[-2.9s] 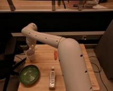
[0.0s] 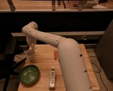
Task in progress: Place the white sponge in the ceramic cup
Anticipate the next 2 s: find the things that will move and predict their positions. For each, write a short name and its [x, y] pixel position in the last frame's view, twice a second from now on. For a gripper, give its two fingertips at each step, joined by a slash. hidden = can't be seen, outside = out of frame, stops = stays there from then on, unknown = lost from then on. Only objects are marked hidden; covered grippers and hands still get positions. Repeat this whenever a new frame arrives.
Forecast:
white sponge: [33, 48] [32, 48] [31, 50] [30, 51] [30, 52]
robot's right gripper: [32, 46]/[31, 47] [31, 46]/[30, 47] [30, 48]/[26, 50] [33, 49]/[22, 54] [35, 48]/[23, 53]

